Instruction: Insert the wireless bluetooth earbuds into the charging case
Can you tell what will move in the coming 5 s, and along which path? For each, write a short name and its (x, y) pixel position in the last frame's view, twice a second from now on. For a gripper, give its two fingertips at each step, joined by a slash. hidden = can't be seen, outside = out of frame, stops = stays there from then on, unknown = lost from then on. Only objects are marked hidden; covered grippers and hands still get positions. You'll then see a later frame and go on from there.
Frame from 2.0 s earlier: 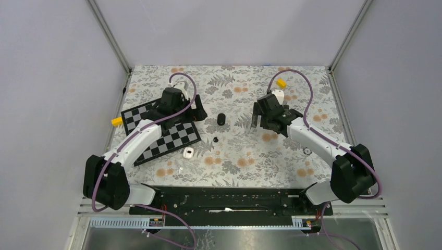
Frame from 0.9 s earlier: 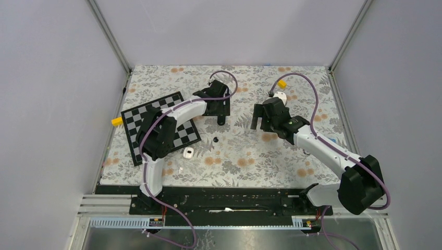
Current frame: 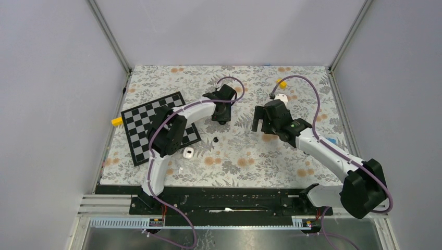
black charging case: (222, 119) (227, 117) (236, 120) (238, 120) (247, 119) hidden hidden hidden hidden hidden (238, 127)
robot's left gripper: (219, 120)/(226, 120) (225, 118)/(232, 118) (235, 121)/(240, 122) (237, 121)/(242, 123) (234, 122)/(247, 128) (241, 120)/(253, 136) (239, 127)/(247, 141) (243, 128)/(247, 135) (244, 127)/(246, 131) (243, 133)/(245, 136) (235, 129)/(238, 131)
robot's right gripper: (254, 125)/(273, 127) (258, 113)/(272, 121) (247, 104)/(254, 115) (238, 112)/(244, 121) (239, 117)/(240, 119) (244, 121)/(246, 124) (245, 123)/(248, 127) (245, 124)/(248, 127) (245, 123)/(248, 127) (241, 117)/(251, 132) (255, 107)/(264, 122)

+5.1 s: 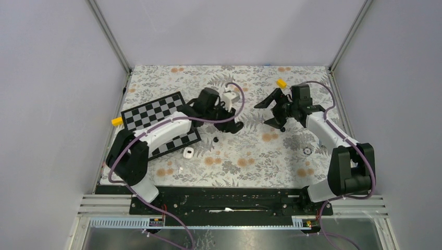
black charging case: (238, 127) (231, 110) (233, 106) (233, 105) (232, 107) (232, 109) (235, 112) (243, 115) (247, 113) stops
robot's left gripper: (234, 127)/(236, 129) (229, 111)/(230, 110) (231, 106)/(231, 105) (231, 106)/(231, 105) (231, 106)/(231, 105) (230, 106)/(229, 102) (219, 95)/(224, 96) (218, 108)/(227, 107) (230, 112)/(233, 110) (239, 111)/(242, 109) (244, 112)/(243, 109)
robot's right gripper: (255, 107)/(264, 121) (254, 107)/(258, 113) (239, 103)/(241, 105) (235, 101)/(236, 103) (234, 100)/(234, 101) (233, 102)/(232, 103) (238, 107)/(238, 107) (244, 112)/(245, 113) (249, 109)/(249, 110) stops

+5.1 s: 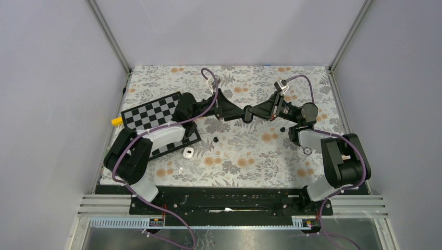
black charging case: (247, 114) (247, 114) (247, 115) (245, 112) (243, 111) (241, 115) (238, 119) (237, 122) stops
robot's left gripper: (245, 114)/(245, 111) (247, 115)/(247, 113) (247, 115)/(247, 114) (244, 114)/(245, 113) (242, 110)/(242, 110) (237, 117)/(239, 116) (235, 122)/(237, 122) stops
robot's right gripper: (249, 109)/(248, 110) (248, 109)/(247, 111) (248, 111)/(247, 112) (247, 110)/(246, 112) (248, 111)/(248, 114) (261, 103)/(273, 107) (286, 124)/(288, 125) (284, 129)/(286, 129) (283, 126)/(286, 127) (280, 126)/(284, 128) (279, 126)/(284, 128)

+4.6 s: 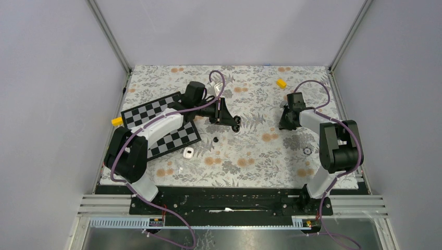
black charging case: (236, 124) (237, 125) (240, 124) (243, 121) (245, 121) (245, 121) (245, 119) (244, 118) (244, 118) (243, 120) (227, 117)
first black earbud: (280, 128) (280, 129) (279, 122) (270, 114) (253, 116) (247, 117) (247, 117) hidden hidden hidden hidden
robot's left gripper: (235, 124)/(237, 124) (236, 125)/(237, 125) (239, 127)/(240, 127) (244, 120)/(245, 120) (244, 121)/(245, 121) (244, 121)/(246, 120) (245, 121)/(246, 121) (244, 118)/(245, 117) (244, 118)/(245, 117) (243, 119)/(244, 118) (233, 121)/(234, 120)
robot's right gripper: (281, 127)/(282, 127) (280, 126)/(283, 127) (283, 126)/(283, 126) (269, 110)/(269, 110) (256, 113)/(256, 113) (250, 113)/(250, 113) (250, 112)/(250, 112) (248, 113)/(248, 113) (248, 112)/(248, 112) (244, 111)/(252, 112) (253, 103)/(262, 105)

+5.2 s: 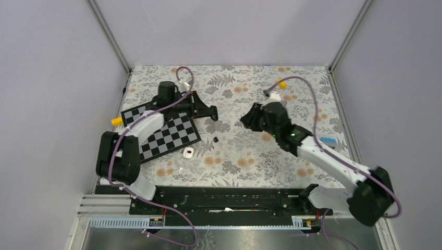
black charging case: (214, 113) (199, 108) (193, 106) (193, 106) (196, 108) (203, 110) (210, 113) (223, 121) (226, 128) (230, 143) (231, 146)
second black earbud: (215, 140) hidden hidden hidden hidden hidden hidden (242, 126) (241, 138) (238, 145) hidden
robot's left gripper: (213, 114)/(214, 113) (196, 109)/(198, 108) (192, 107)/(193, 106) (192, 107)/(193, 106) (192, 106)/(193, 105) (192, 106)/(194, 105) (211, 114)/(212, 113) (223, 122)/(224, 121) (224, 128)/(225, 127) (229, 143)/(230, 142) (231, 150)/(232, 149)
robot's right gripper: (241, 119)/(246, 120) (212, 142)/(217, 141) (210, 141)/(214, 140) (212, 140)/(216, 138) (214, 137)/(219, 135) (220, 135)/(221, 135) (233, 128)/(233, 128) (246, 123)/(246, 123) (243, 138)/(243, 138) (240, 145)/(240, 145) (238, 150)/(238, 150)

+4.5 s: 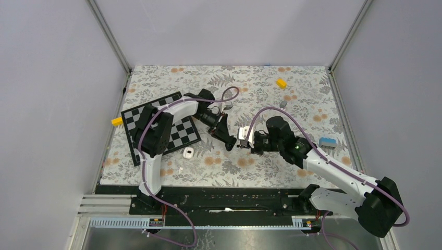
black charging case: (231, 144) (231, 146) (232, 148) (233, 150) (233, 151) (233, 151) (233, 152) (233, 152) (233, 152) (234, 146) (241, 123)
robot's left gripper: (230, 143)/(231, 142) (231, 150)/(232, 149) (231, 150)/(232, 150) (231, 150)/(232, 150) (231, 151)/(232, 150) (231, 153)/(232, 152) (231, 152)/(232, 152) (231, 152)/(232, 152) (231, 152)/(232, 152) (232, 146)/(234, 145) (241, 121)/(242, 121)
robot's right gripper: (240, 145)/(240, 145) (238, 151)/(238, 151) (238, 157)/(238, 157) (233, 156)/(233, 156) (232, 155)/(232, 155) (230, 156)/(230, 156) (230, 157)/(230, 157) (231, 158)/(229, 155) (232, 157)/(230, 154) (241, 150)/(249, 136) (254, 130)/(275, 128)

